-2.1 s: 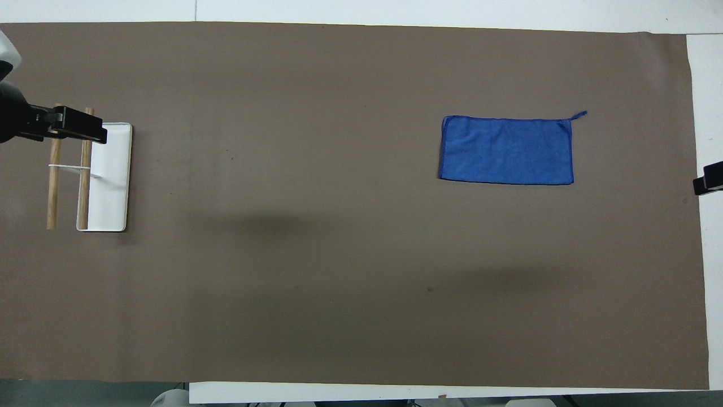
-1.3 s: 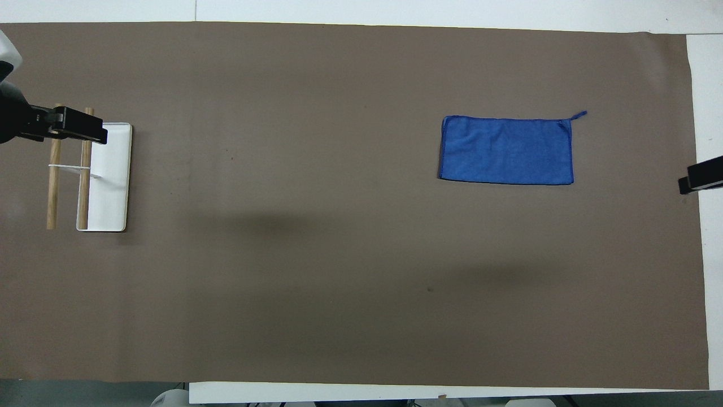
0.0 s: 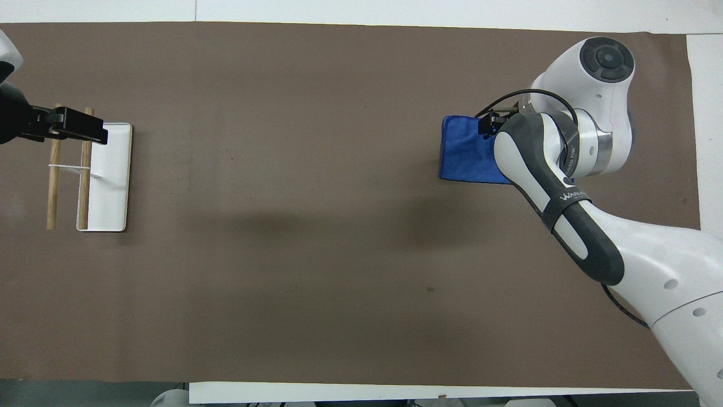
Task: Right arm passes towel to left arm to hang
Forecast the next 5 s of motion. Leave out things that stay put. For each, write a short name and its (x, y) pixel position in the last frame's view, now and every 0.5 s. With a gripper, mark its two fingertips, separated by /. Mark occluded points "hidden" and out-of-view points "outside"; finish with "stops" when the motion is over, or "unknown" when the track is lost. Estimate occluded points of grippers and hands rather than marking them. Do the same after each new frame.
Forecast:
blue towel: (507, 150) (507, 150) (507, 150) (507, 150) (505, 150) (501, 150) (469, 144) (412, 131) (338, 123) (295, 125) (290, 128)
robot's left gripper: (98, 136)/(38, 133) (98, 136)/(38, 134) (98, 136)/(38, 134) (99, 136)/(38, 134) (99, 136)/(38, 134) (98, 134)/(38, 132) (107, 125)/(47, 128) (132, 105)/(87, 140) (181, 104)/(171, 158) (233, 100)/(240, 153) (245, 98)/(254, 148)
robot's right gripper: (525, 136)/(486, 135) (527, 145)/(493, 143) (524, 144)/(492, 143) (521, 147)/(493, 146) (512, 149)/(502, 149) (507, 148)/(505, 148) (484, 133)/(482, 133) (427, 118)/(425, 116) (347, 95)/(347, 92) (306, 106)/(305, 103) (308, 104)/(308, 101)

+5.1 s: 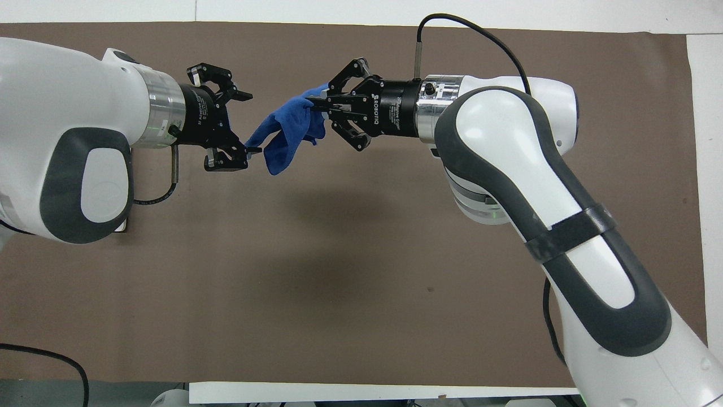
blue towel: (289, 129) (289, 128) (289, 127) (289, 127) (289, 127) (296, 127) (270, 125) (222, 139) (163, 157) (77, 171) (56, 170)
robot's left gripper: (245, 97)/(254, 146) (245, 87)/(256, 132) (253, 96)/(260, 121) (265, 107)/(267, 117) (265, 112)/(266, 114) (266, 112)/(266, 113) (261, 108)/(261, 110) (206, 101)/(206, 102) (118, 143)/(118, 144) (23, 161)/(24, 162) outside
robot's right gripper: (308, 104)/(308, 101) (308, 104)/(308, 101) (309, 104)/(308, 101) (309, 104)/(308, 101) (309, 104)/(308, 101) (311, 114)/(309, 90) (376, 132)/(348, 91) (544, 118)/(498, 109) (707, 145)/(637, 144) outside/(687, 168) outside/(684, 173)

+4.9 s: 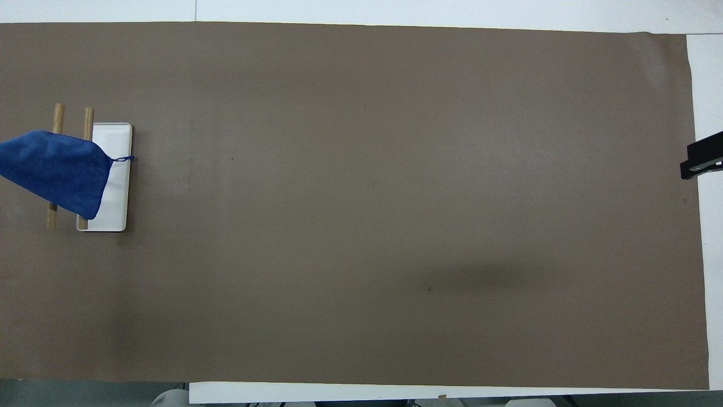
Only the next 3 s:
blue towel: (56, 171) (54, 168) (60, 169) (70, 172) (85, 172) stops
robot's left gripper: outside outside outside outside (0, 126)/outside (74, 141)/(18, 163) (91, 144)/(29, 149)

